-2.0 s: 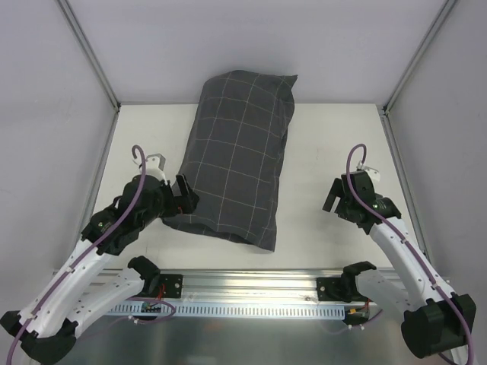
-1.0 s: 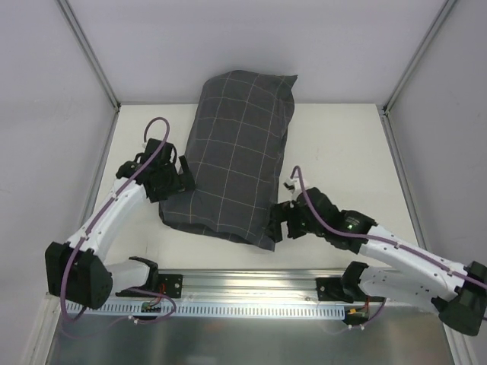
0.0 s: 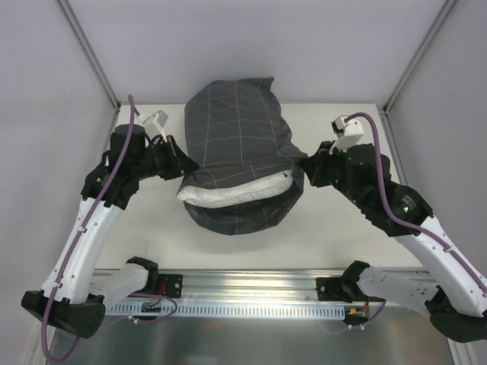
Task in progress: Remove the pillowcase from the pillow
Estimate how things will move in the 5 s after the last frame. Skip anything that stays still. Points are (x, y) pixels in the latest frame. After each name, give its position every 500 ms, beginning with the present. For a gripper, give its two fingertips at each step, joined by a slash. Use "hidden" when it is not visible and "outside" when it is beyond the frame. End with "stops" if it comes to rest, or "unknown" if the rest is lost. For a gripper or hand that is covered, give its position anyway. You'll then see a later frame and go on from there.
dark gray checked pillowcase: (239, 157) (248, 163) (262, 175) (262, 175) (262, 175) (260, 173) (252, 172) (230, 177) (211, 186) (203, 185) (202, 185)
white pillow: (237, 149) (247, 157) (259, 171) (259, 171) (259, 171) (259, 171) (251, 170) (230, 176) (212, 185) (204, 184) (204, 184)
robot's left gripper: (197, 164)/(197, 164) (217, 191)/(217, 191) (211, 189)/(237, 189) (268, 213)/(289, 235) (272, 208)/(277, 213) (189, 143)/(215, 136) (206, 150)/(207, 150) (181, 193)/(182, 193) (174, 177)/(201, 170) (267, 179)/(296, 191) (267, 191)/(268, 192)
robot's right gripper: (303, 160)/(303, 160) (321, 171)/(321, 171) (322, 184)/(346, 192) (323, 222)/(343, 234) (320, 225)/(341, 238) (298, 224)/(320, 235) (294, 216)/(297, 217) (298, 177)/(298, 177) (276, 182)/(296, 188) (321, 190)/(337, 205) (291, 202)/(308, 213)

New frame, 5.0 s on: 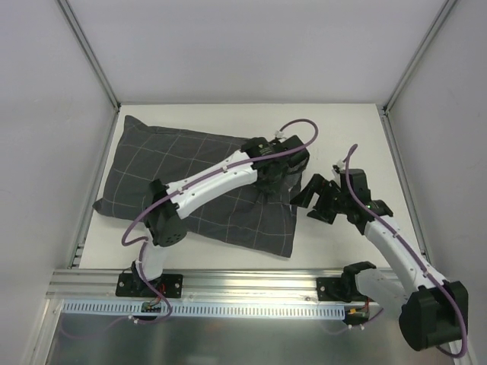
dark gray checked pillowcase: (202, 185) (202, 185) (202, 185) (202, 182) (198, 182) (208, 178) (215, 173) (210, 162) (211, 160) (232, 156) (237, 161)
white pillow: (204, 184) (204, 184) (204, 184) (204, 182) (200, 182) (213, 179) (221, 174) (215, 163) (215, 161) (237, 159) (240, 164)
robot's left gripper: (267, 191)/(268, 192) (250, 183)/(279, 192) (272, 203)/(278, 205) (260, 186)/(261, 186) (249, 191)/(250, 191) (206, 183)/(207, 183) (211, 179)/(239, 181) (238, 208)/(268, 213) (253, 214)/(254, 214) (208, 222)/(233, 220) (221, 154)/(250, 160)
robot's right gripper: (291, 202)/(308, 213) (283, 194)/(299, 206) (292, 192)/(307, 205) (282, 197)/(297, 209) (265, 198)/(278, 207) (291, 166)/(291, 166) (285, 179)/(285, 179) (278, 158)/(279, 158) (282, 160)/(282, 160) (302, 165)/(302, 165) (294, 182)/(294, 182)

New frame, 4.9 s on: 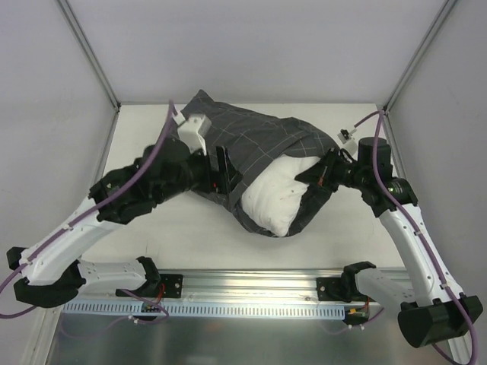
dark gray checked pillowcase: (237, 160) (233, 165) (228, 166) (214, 177) (198, 183) (185, 179) (183, 179) (194, 181) (188, 181) stops
white pillow: (240, 163) (236, 169) (233, 172) (225, 186) (212, 186) (196, 182) (195, 182) (204, 183) (201, 184) stops
robot's left gripper: (218, 171)/(244, 176) (291, 144)/(316, 157) (295, 143)/(296, 144) (264, 142)/(264, 142) (234, 143)/(258, 140) (217, 155)/(246, 160) (235, 171)/(264, 179) (250, 174)/(251, 174) (242, 177)/(243, 177) (240, 180)/(241, 180) (234, 180)/(235, 180)
robot's right gripper: (296, 178)/(297, 178) (287, 194)/(288, 194) (287, 200)/(287, 200) (287, 218)/(287, 218) (274, 190)/(274, 190) (259, 179)/(260, 179) (261, 178)/(261, 178) (266, 178)/(282, 182) (292, 161)/(311, 166) (291, 164)/(292, 164) (289, 157)/(289, 157)

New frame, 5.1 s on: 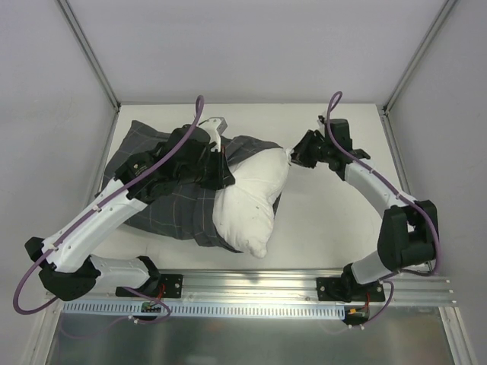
dark gray checked pillowcase: (186, 183) (189, 186) (190, 182) (192, 179) (225, 173) (224, 173) (241, 162) (265, 161) (276, 159) (269, 156) (256, 152)
white pillow: (199, 187) (204, 189) (205, 185) (208, 181) (245, 172) (245, 171) (284, 158) (299, 159) (305, 158) (298, 155) (290, 152)
robot's left gripper: (234, 180)/(234, 180) (244, 172)/(244, 172) (250, 167)/(251, 167) (252, 163)/(271, 163) (166, 168)/(191, 157) (172, 190)/(173, 189) (131, 161)/(131, 160) (131, 142)/(133, 140) (152, 192)/(169, 173) (177, 202)/(185, 178) (176, 175)/(176, 175)
robot's right gripper: (284, 157)/(284, 157) (287, 176)/(301, 188) (283, 186)/(299, 192) (280, 188)/(280, 188) (322, 170)/(322, 171) (324, 172)/(324, 172) (369, 141)/(369, 142) (376, 137)/(376, 137) (387, 149)/(387, 149) (382, 148)/(382, 148) (382, 145)/(382, 145)

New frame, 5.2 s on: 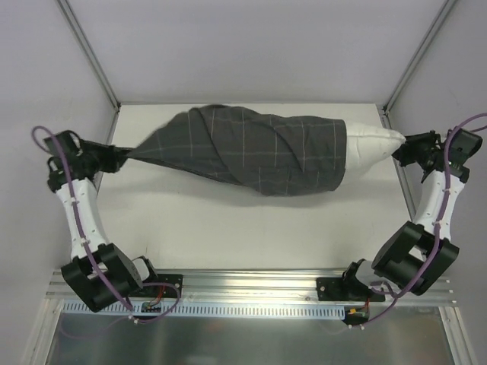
dark gray checked pillowcase: (250, 151) (242, 156) (229, 171) (198, 202) (187, 198) (189, 198) (196, 196) (215, 189) (232, 190) (229, 190) (226, 189)
white pillow: (286, 151) (291, 156) (270, 169) (245, 200) (237, 189) (238, 187) (256, 179) (289, 173) (293, 184) (291, 188) (289, 187)
robot's left gripper: (131, 149)/(131, 148) (82, 148)/(82, 148) (106, 156)/(106, 156) (100, 134)/(100, 132) (110, 155)/(126, 130) (157, 199)/(174, 185) (143, 178)/(144, 177) (142, 150)/(144, 146) (160, 195)/(185, 186) (172, 232)/(197, 225) (186, 226)/(187, 226)
robot's right gripper: (383, 138)/(383, 139) (408, 127)/(408, 127) (377, 147)/(377, 147) (376, 111)/(378, 131) (310, 148)/(329, 161) (281, 174)/(295, 178) (332, 154)/(332, 154) (354, 161)/(354, 161) (348, 165)/(365, 185) (365, 180)/(384, 202) (332, 207)/(345, 230)

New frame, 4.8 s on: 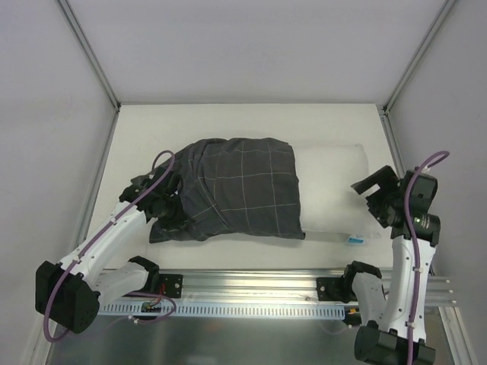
dark gray checked pillowcase: (227, 190) (224, 186) (237, 182) (226, 190) (224, 199) (224, 205) (225, 205) (228, 204) (202, 185) (177, 194) (142, 193)
white pillow: (291, 189) (285, 185) (319, 183) (306, 187) (308, 181) (311, 182) (312, 183) (316, 181) (314, 166) (324, 173) (328, 167)
robot's left gripper: (184, 228)/(186, 227) (186, 223)/(186, 223) (122, 177)/(122, 176) (112, 165)/(113, 165) (124, 174)/(147, 154) (179, 159)/(201, 143) (207, 171)/(225, 160) (202, 158)/(203, 157) (142, 154)/(143, 153) (113, 153)/(113, 152) (136, 146)/(150, 131)
robot's right gripper: (354, 186)/(370, 208) (334, 204)/(335, 205) (400, 158)/(400, 158) (383, 166)/(383, 166) (361, 168)/(375, 187) (356, 130)/(382, 145) (333, 152)/(346, 157) (352, 156)/(352, 156) (382, 151)/(382, 151) (392, 164)/(392, 164) (375, 137)/(391, 158)

